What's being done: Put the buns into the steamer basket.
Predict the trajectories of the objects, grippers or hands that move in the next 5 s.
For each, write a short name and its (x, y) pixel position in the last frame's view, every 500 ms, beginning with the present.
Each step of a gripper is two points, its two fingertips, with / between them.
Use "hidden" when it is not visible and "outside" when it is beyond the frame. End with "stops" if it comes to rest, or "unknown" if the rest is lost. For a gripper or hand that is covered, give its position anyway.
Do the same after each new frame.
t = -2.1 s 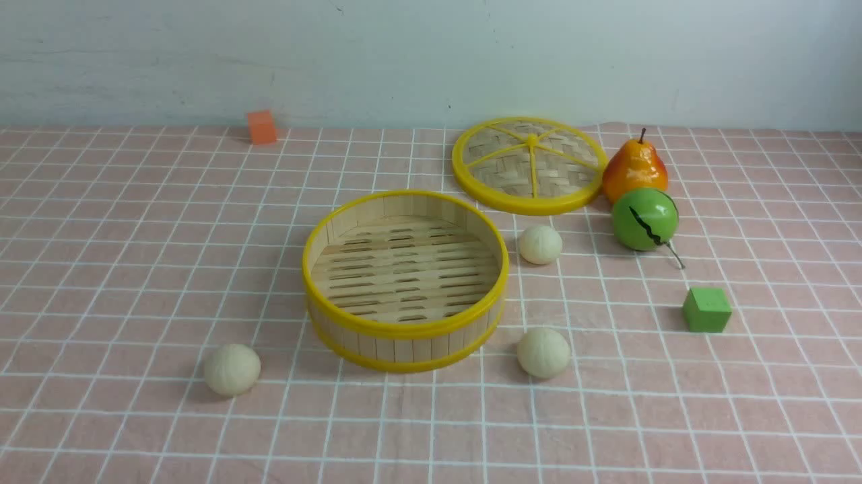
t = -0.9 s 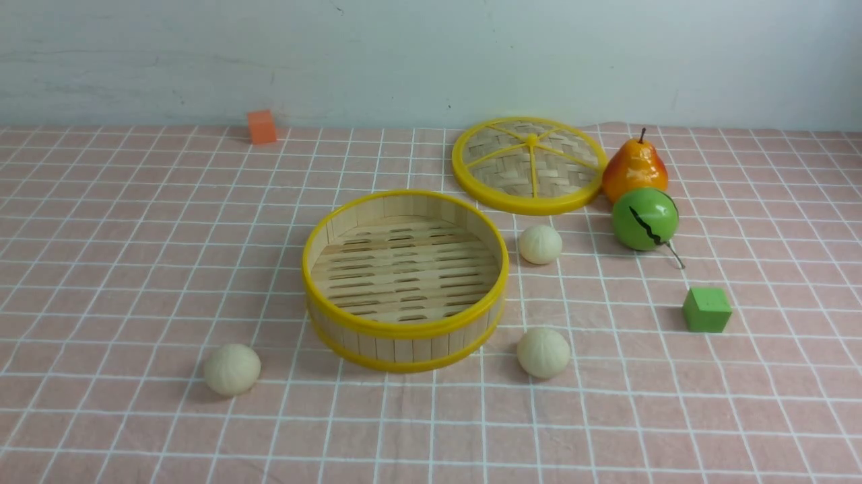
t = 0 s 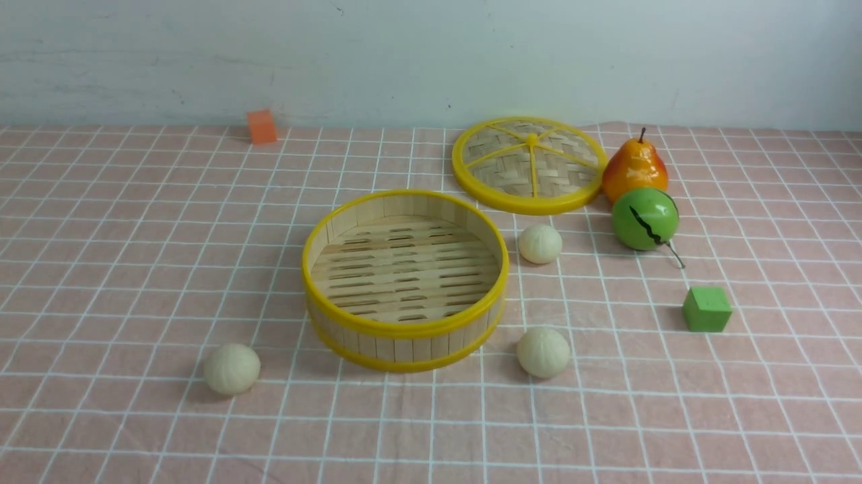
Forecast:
white bun: (232, 368) (232, 368) (232, 368) (232, 370) (275, 333) (318, 296) (343, 274) stops
white bun: (543, 351) (543, 351) (543, 351) (543, 351) (543, 351) (543, 351) (544, 345) (547, 331) (550, 316) (530, 303) (475, 290)
robot's left gripper: outside (62, 209)/(62, 209) (197, 338)/(212, 335) (217, 355)/(239, 354) (268, 221)/(268, 221) (350, 270)/(352, 270) (303, 173)/(345, 170) (176, 343)/(176, 343) (128, 366)/(128, 366) (132, 349)/(132, 349) (141, 344)/(141, 344)
robot's right gripper: outside outside outside outside (754, 475)/(757, 474) (752, 481)/(756, 479) (611, 380)/(632, 366) (537, 336)/(561, 322) (545, 337)/(547, 336) (529, 223)/(531, 222) (417, 258)/(419, 257)

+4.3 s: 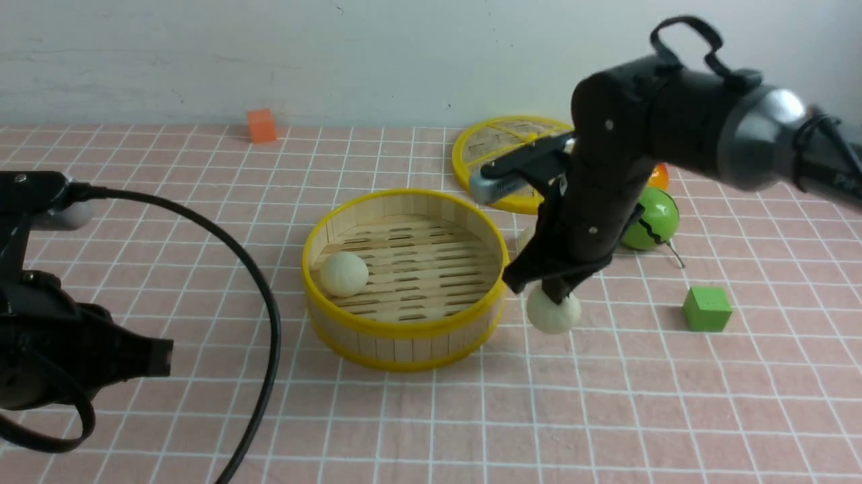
white bun: (552, 308) (497, 295) (442, 282) (420, 277) stops
white bun: hidden hidden (539, 243) (538, 244) (537, 245) (520, 246) (481, 247) (459, 248) (463, 251) stops
robot's left gripper: (129, 357)/(129, 357) (136, 342)/(136, 342) (141, 344)/(141, 344) (142, 343)/(142, 343) (157, 355)/(158, 355) (157, 355)/(159, 355) (156, 355)/(160, 355) (156, 357)/(162, 357) (120, 330)/(127, 330) outside (41, 463)/(51, 465)
robot's right gripper: (551, 294)/(552, 293) (423, 224)/(425, 223) (409, 279)/(428, 268) (500, 191)/(538, 169) (535, 229)/(573, 215) (542, 232)/(547, 230) (498, 172)/(500, 171) (454, 250)/(459, 247) (452, 172)/(492, 154) outside (758, 215)/(758, 215)

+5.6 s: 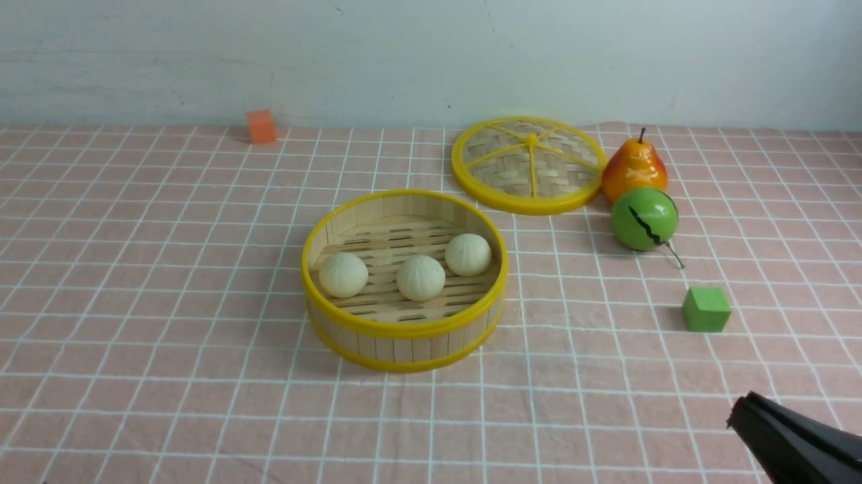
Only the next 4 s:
robot's right gripper: (732, 415)/(734, 413) outside outside outside outside stops

